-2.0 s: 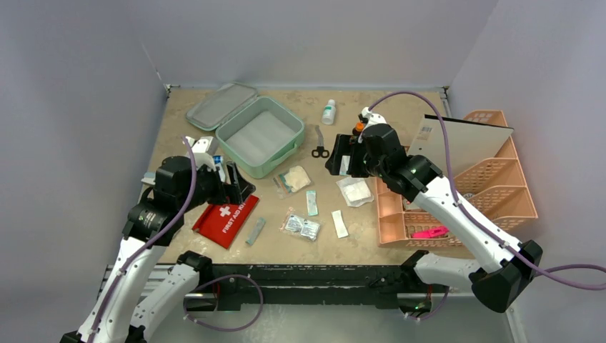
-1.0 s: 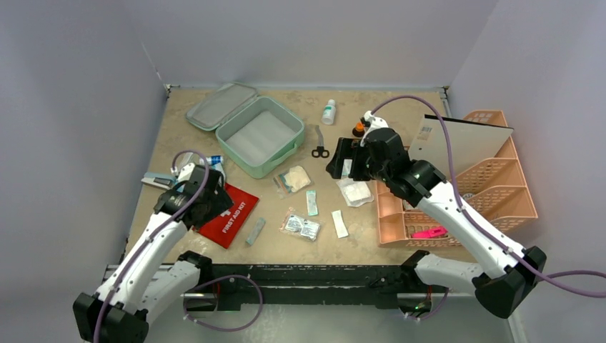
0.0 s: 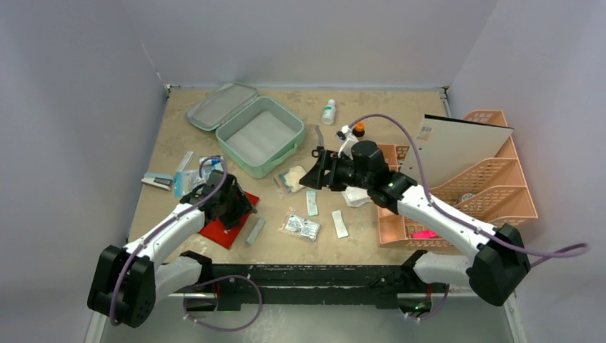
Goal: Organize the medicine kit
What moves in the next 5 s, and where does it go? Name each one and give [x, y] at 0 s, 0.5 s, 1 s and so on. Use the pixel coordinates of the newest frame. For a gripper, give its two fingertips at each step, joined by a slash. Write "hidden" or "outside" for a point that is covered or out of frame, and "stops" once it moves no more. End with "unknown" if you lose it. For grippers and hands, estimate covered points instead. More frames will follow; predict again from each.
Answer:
red first aid pouch: [226, 216] [226, 216] [226, 216] [224, 217] [219, 218] [224, 212] [232, 203] [254, 180] [273, 178] [283, 193] [285, 200]
robot's left gripper: [242, 221]/[255, 210] [223, 187]/[240, 177] [199, 191]/[221, 180] [190, 196]/[212, 185] [184, 200]/[207, 189] [184, 200]/[207, 190] [196, 203]/[220, 196] [211, 196]/[233, 195] [237, 192]/[252, 199] [251, 185]/[262, 201] [259, 186]/[266, 210]
robot's right gripper: [300, 181]/[316, 182] [270, 189]/[281, 190] [260, 196]/[271, 198] [249, 196]/[260, 199] [250, 202]/[251, 202] [252, 196]/[252, 196] [255, 180]/[255, 180] [263, 156]/[263, 156] [287, 153]/[287, 153] [305, 169]/[305, 169] [311, 173]/[311, 173]

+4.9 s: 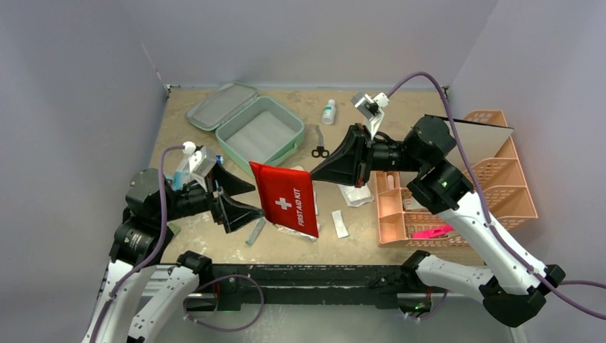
red first aid pouch: [286, 199] [281, 203] [278, 200] [279, 187] [284, 174] [290, 156] [294, 153] [290, 156] [262, 162] [233, 171] [224, 176]
robot's left gripper: [257, 187]/[265, 209] [268, 196]/[268, 213] [265, 208]/[265, 209] [271, 191]/[271, 192] [268, 184]/[273, 188] [266, 167]/[271, 173] [267, 150]/[272, 155] [276, 158]/[277, 158] [249, 164]/[250, 164] [228, 171]/[229, 171] [221, 178]/[222, 178]
robot's right gripper: [311, 173]/[311, 173] [310, 175]/[310, 175] [296, 168]/[298, 161] [292, 184]/[294, 176] [296, 157]/[296, 157] [302, 142]/[302, 142] [308, 148]/[308, 148] [307, 149]/[305, 149] [307, 148]/[315, 148] [310, 175]/[322, 173] [307, 192]/[316, 190]

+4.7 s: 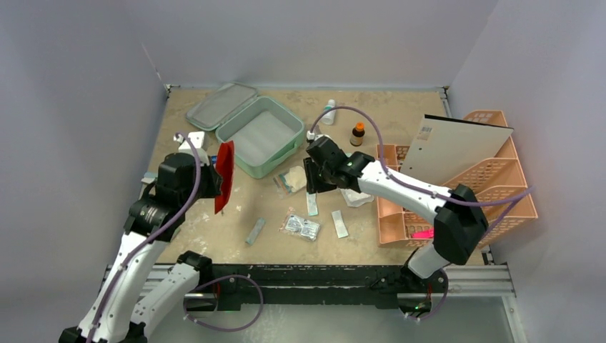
red first aid pouch: [224, 176] [224, 176] [223, 175] [225, 175] [227, 175] [236, 177] [244, 179] [249, 180] [248, 179] [249, 179] [235, 177]
teal and white bandage packet: [312, 203] [312, 203] [312, 203] [312, 203] [311, 201] [289, 181] [261, 170] [245, 174] [252, 174] [252, 177] hidden
robot's left gripper: [222, 177]/[223, 177] [220, 178]/[221, 178] [220, 177]/[221, 177] [222, 178]/[223, 178] [223, 177]/[224, 177] [231, 178]/[232, 178] [242, 179]/[243, 179] [245, 180]/[246, 180] [245, 180]/[246, 180] [245, 180]/[245, 179] [230, 175]/[231, 175]
robot's right gripper: [309, 188]/[318, 186] [307, 195]/[314, 193] [308, 195]/[313, 194] [311, 202]/[316, 201] [313, 203]/[313, 203] [296, 183]/[296, 183] [259, 164]/[259, 164] [246, 175]/[246, 175] [256, 172]/[256, 172] [255, 172]/[258, 173] [258, 175]/[262, 176]

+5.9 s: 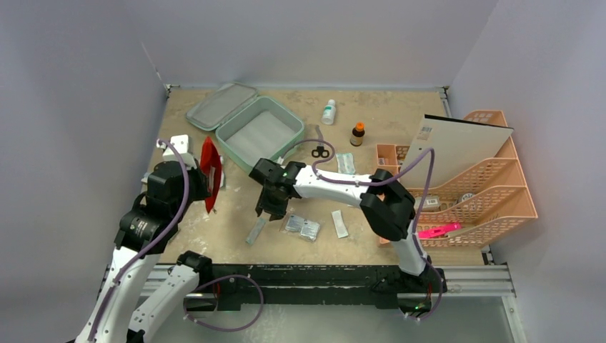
red first aid pouch: [211, 173] [209, 173] [210, 173] [223, 178] [237, 184] [242, 186] [246, 187] stops
narrow grey-blue packet: [256, 231] [256, 231] [259, 231] [262, 208] [260, 192] [257, 191] [254, 189] stops
robot's left gripper: [206, 176]/[207, 176] [204, 177]/[205, 177] [205, 176]/[206, 176] [216, 177]/[217, 177] [238, 185]/[239, 185] [244, 187]/[244, 187] stops
robot's right gripper: [260, 214]/[270, 218] [259, 221]/[268, 224] [263, 221]/[263, 222] [269, 192]/[269, 192] [256, 177]/[256, 177] [250, 172]/[250, 172] [254, 170]/[255, 171] [254, 177]/[262, 178] [291, 189]/[301, 186] [330, 204]/[340, 201] [334, 212]/[342, 210]

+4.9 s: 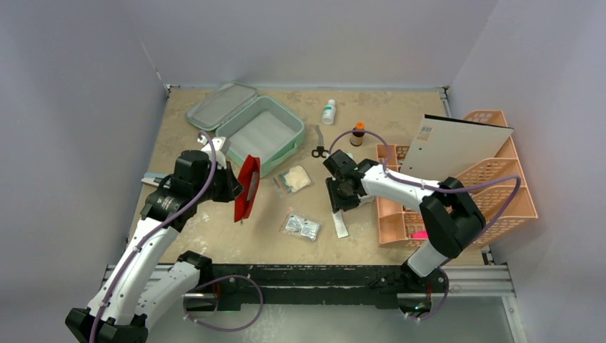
white bandage strip: [340, 224] [340, 224] [338, 221] [318, 202] [286, 188] [258, 183] [253, 179] [253, 181] [252, 185] stops
robot's right gripper: [334, 211]/[343, 209] [335, 215]/[342, 213] [336, 210]/[336, 210] [321, 189]/[321, 189] [286, 174]/[286, 174] [259, 170]/[259, 170] [258, 167]/[258, 167] [254, 163]/[254, 163] [251, 169]/[255, 170] [266, 171]/[273, 169] [313, 159]/[320, 157]

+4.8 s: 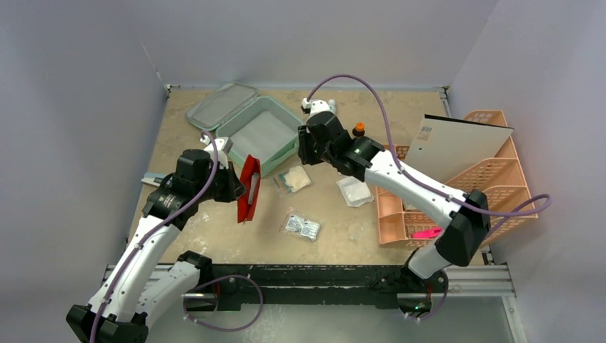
clear and blue wipe sachet: hidden [346, 164] [346, 164] [346, 164] [345, 164] [341, 166] [324, 167] [291, 168] [264, 172] [250, 174] [249, 175]
robot's right gripper: [299, 153]/[305, 152] [327, 165]/[335, 162] [337, 165]/[346, 162] [338, 165]/[346, 163] [340, 163]/[340, 163] [337, 166]/[337, 166] [324, 162]/[324, 162] [282, 169]/[282, 169] [261, 166]/[261, 166] [248, 173]/[248, 173] [250, 173]/[250, 173]

